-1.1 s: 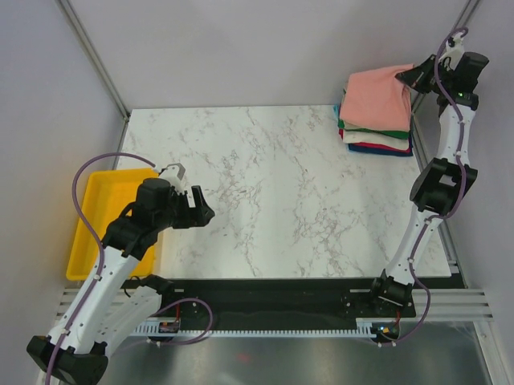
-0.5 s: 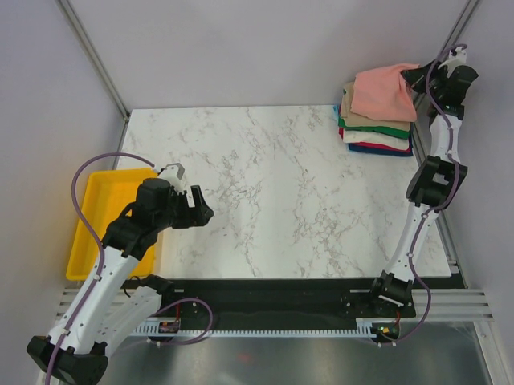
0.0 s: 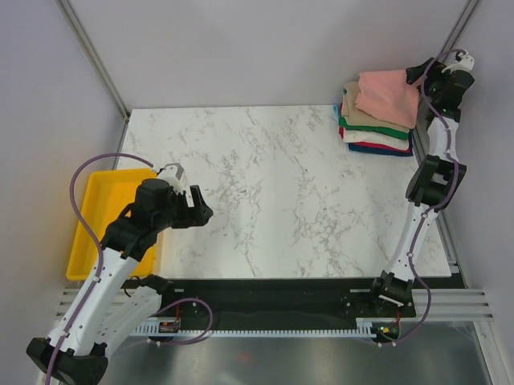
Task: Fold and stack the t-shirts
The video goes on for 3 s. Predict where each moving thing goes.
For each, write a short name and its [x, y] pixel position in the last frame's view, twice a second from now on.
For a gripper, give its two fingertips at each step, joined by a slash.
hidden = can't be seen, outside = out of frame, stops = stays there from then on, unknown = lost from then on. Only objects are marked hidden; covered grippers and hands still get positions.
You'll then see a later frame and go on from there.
robot's right gripper: [408, 70]/[427, 78] [421, 43]/[444, 52] [355, 89]/[374, 97] [348, 103]/[373, 103] [359, 67]/[387, 67] [410, 86]/[443, 100] [407, 126]/[440, 140]

